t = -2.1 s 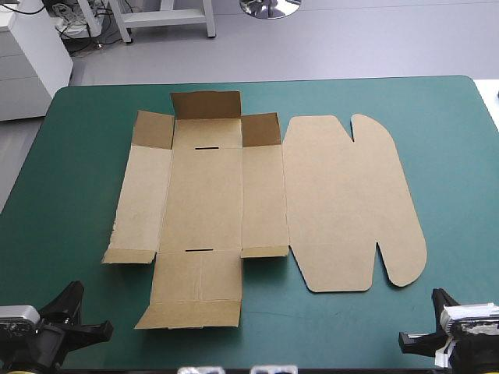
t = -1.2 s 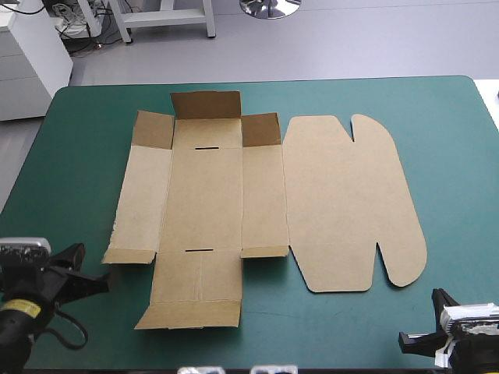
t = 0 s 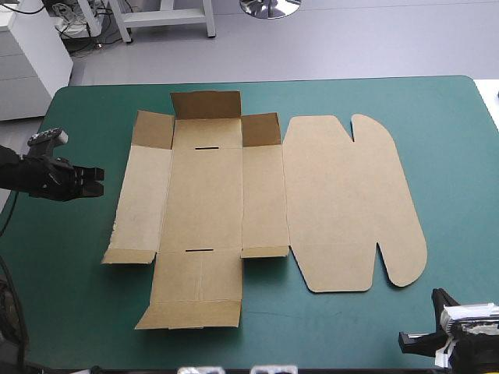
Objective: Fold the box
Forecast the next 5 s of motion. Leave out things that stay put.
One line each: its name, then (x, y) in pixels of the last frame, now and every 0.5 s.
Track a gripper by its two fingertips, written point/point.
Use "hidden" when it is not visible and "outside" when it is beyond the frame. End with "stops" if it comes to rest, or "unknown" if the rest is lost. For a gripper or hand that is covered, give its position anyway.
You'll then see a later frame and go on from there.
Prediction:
brown cardboard box: (260, 203) (260, 203) (260, 203) (260, 203) (261, 203) (264, 203) (259, 199) (246, 202) (245, 227) (247, 231) (257, 233)
left gripper: (103, 187)/(103, 192) (107, 197)/(105, 202) (112, 201)/(103, 208) (123, 200)/(97, 213) (140, 205)/(115, 218) (157, 210)/(138, 218) (151, 208)/(141, 210) (140, 189)/(136, 190) (175, 180)/(170, 179) (205, 156)/(202, 151) (220, 146)/(218, 139)

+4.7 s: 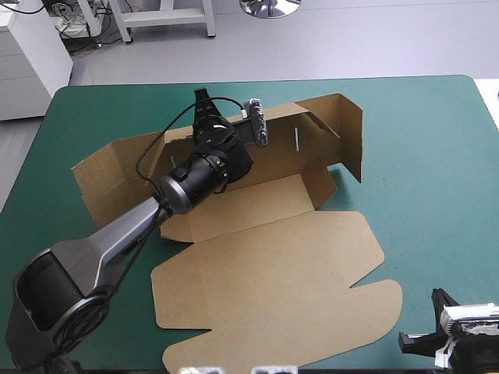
brown cardboard box: (248, 229) (262, 235) (275, 243) (278, 243) (274, 239) (274, 238) (276, 239) stops
left gripper: (212, 144)/(210, 138) (223, 147)/(222, 140) (235, 159)/(235, 152) (241, 156)/(241, 149) (238, 148)/(238, 141) (238, 147)/(238, 141) (240, 149)/(240, 143) (241, 150)/(241, 144) stops
right gripper: (402, 337)/(437, 290) (402, 337)/(437, 290) (402, 337)/(437, 290) (402, 337)/(436, 290) (399, 329)/(430, 288) (402, 290)/(431, 257) (408, 243)/(434, 218) (400, 205)/(420, 187) (382, 173)/(395, 161) (363, 142)/(369, 136) (360, 171)/(364, 166)

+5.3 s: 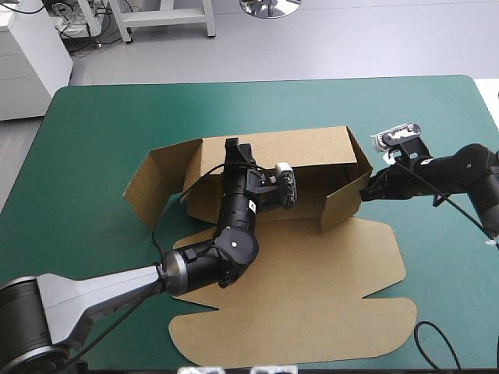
brown cardboard box: (278, 242) (279, 242) (280, 242) (281, 242) (281, 242) (281, 242) (282, 241) (288, 238) (289, 237) (284, 232) (283, 231)
right gripper: (360, 195)/(364, 190) (364, 199)/(367, 194) (369, 203)/(370, 197) (372, 206)/(373, 200) (359, 205)/(366, 196) (346, 203)/(360, 192) (335, 198)/(356, 186) (336, 182)/(362, 168) (332, 176)/(357, 163) (322, 170)/(346, 158) (329, 166)/(349, 154)

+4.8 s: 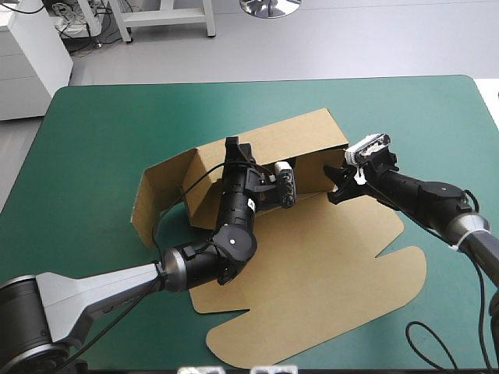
brown cardboard box: (283, 231) (283, 231) (285, 231) (287, 233) (290, 234) (291, 232) (291, 210) (293, 197) (288, 201) (285, 212) (285, 218)
left gripper: (246, 150)/(246, 144) (246, 150)/(246, 144) (248, 150)/(248, 144) (250, 152)/(250, 146) (251, 155)/(251, 145) (254, 169)/(253, 144) (266, 184)/(266, 155) (264, 188)/(265, 159) (252, 205)/(235, 166) (231, 208)/(207, 171) (170, 210)/(158, 180)
right gripper: (324, 168)/(348, 156) (334, 162)/(352, 152) (327, 163)/(350, 151) (326, 159)/(343, 149) (330, 154)/(339, 149) (328, 148)/(335, 144) (338, 135)/(344, 131) (347, 129)/(352, 127) (347, 130)/(352, 128) (343, 139)/(349, 136) (342, 143)/(347, 140)

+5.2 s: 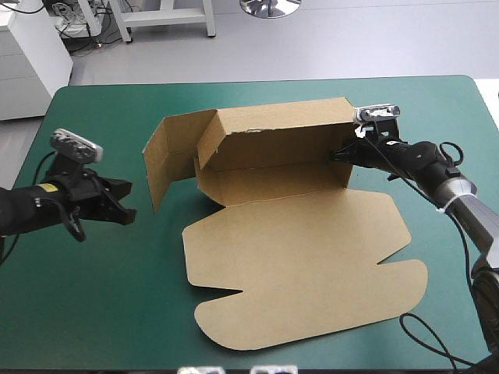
brown cardboard box: (285, 218) (283, 216) (292, 227) (307, 247) (303, 248) (301, 238) (306, 234) (306, 233) (306, 232) (305, 227) (307, 209)
left gripper: (134, 212)/(131, 185) (112, 204)/(113, 185) (103, 199)/(106, 185) (104, 195)/(106, 183) (105, 196)/(108, 184) (106, 197)/(109, 185) (106, 197)/(109, 185) (106, 197)/(109, 185) (107, 197)/(110, 185) (106, 196)/(109, 185) (104, 191)/(106, 180)
right gripper: (342, 143)/(348, 140) (343, 145)/(348, 143) (349, 153)/(355, 151) (360, 164)/(364, 163) (356, 164)/(361, 162) (346, 153)/(352, 153) (337, 142)/(345, 143) (335, 148)/(345, 148) (335, 158)/(347, 157) (339, 163)/(351, 161) (359, 147)/(366, 146)

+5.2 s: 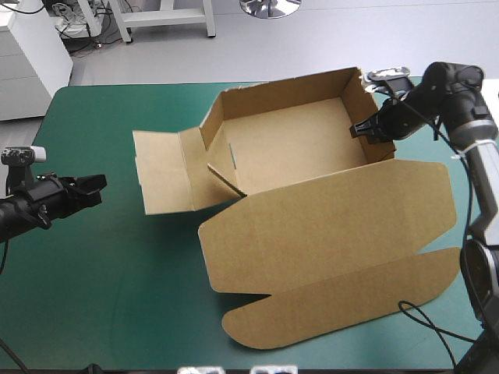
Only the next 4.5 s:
brown cardboard box: (308, 201) (289, 179) (275, 185) (266, 196) (273, 208) (278, 215) (280, 217) (281, 217) (283, 216) (287, 216)
left gripper: (103, 189)/(105, 178) (107, 189)/(108, 180) (115, 188)/(115, 180) (128, 185)/(128, 177) (154, 178)/(153, 169) (168, 177)/(160, 168) (163, 177)/(150, 171) (166, 172)/(155, 166) (174, 168)/(168, 161) (178, 166)/(178, 160)
right gripper: (367, 141)/(373, 139) (384, 118)/(389, 117) (366, 120)/(372, 119) (344, 127)/(350, 126) (329, 137)/(334, 136) (320, 145)/(325, 143) stops

